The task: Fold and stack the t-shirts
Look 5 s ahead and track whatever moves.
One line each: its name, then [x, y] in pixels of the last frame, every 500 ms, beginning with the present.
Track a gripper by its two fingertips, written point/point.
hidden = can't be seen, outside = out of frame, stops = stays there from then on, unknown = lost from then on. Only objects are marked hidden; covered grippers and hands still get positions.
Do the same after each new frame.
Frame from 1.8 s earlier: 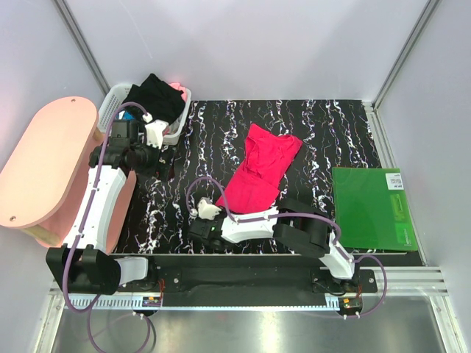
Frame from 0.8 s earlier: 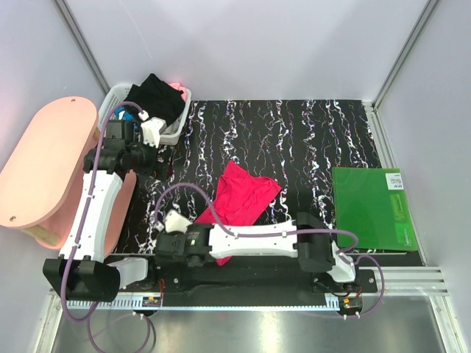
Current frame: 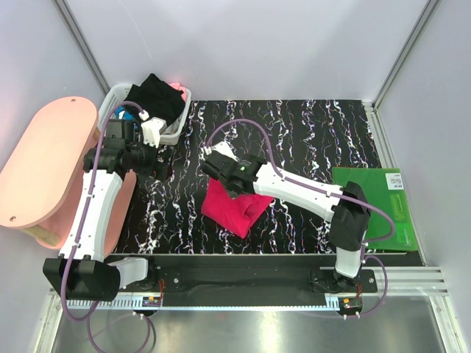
red t-shirt: [237, 202] [243, 196] [246, 191] [250, 186] [255, 183] stops
robot's left gripper: [148, 164]/[172, 173] [148, 165]/[172, 174] [167, 185]/[187, 198] [186, 185]/[204, 199] [208, 182]/[223, 195] [216, 175]/[231, 187] [189, 162]/[208, 168] [197, 163]/[215, 172] [181, 167]/[200, 179] [176, 174]/[195, 188] [173, 177]/[192, 193]
robot's right gripper: [238, 188]/[238, 188] [251, 181]/[251, 181] [256, 180]/[256, 180] [258, 170]/[258, 170] [273, 171]/[296, 167] [254, 156]/[276, 161] [255, 172]/[270, 185] [256, 168]/[271, 182] [258, 157]/[275, 166] [249, 146]/[262, 158] [235, 165]/[247, 178]

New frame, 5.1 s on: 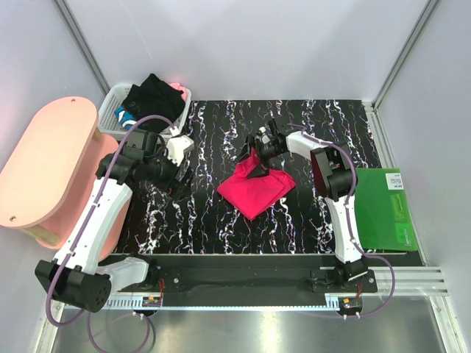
red t-shirt: [256, 186] [256, 185] [256, 185] [256, 185] [256, 185] [254, 186] [251, 187] [252, 184] [265, 169] [309, 143] [330, 139]
robot's left gripper: [172, 178]/[191, 193] [172, 179]/[190, 195] [192, 176]/[208, 191] [219, 177]/[234, 191] [221, 181]/[236, 195] [222, 180]/[237, 194] [223, 180]/[237, 195] [223, 180]/[237, 195] [204, 163]/[221, 178] [159, 178]/[180, 195] [146, 183]/[168, 199]
robot's right gripper: [235, 164]/[247, 177] [264, 137]/[275, 151] [279, 164]/[292, 178] [279, 166]/[294, 180] [288, 166]/[304, 179] [271, 169]/[284, 182] [264, 180]/[274, 191] [261, 190]/[265, 193] [279, 176]/[279, 176] [321, 146]/[321, 146] [345, 149]/[345, 149]

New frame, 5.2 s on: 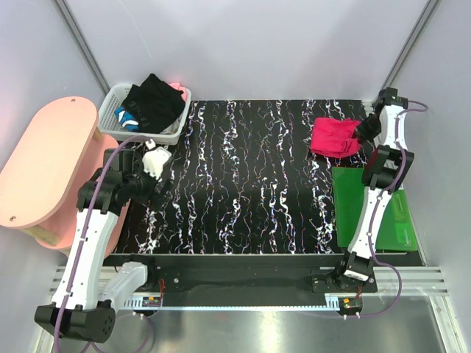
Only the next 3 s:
robot's right gripper: [352, 144]/[352, 144] [350, 149]/[367, 162] [362, 111]/[379, 129] [330, 141]/[346, 156] [337, 154]/[353, 169] [308, 123]/[328, 136] unknown

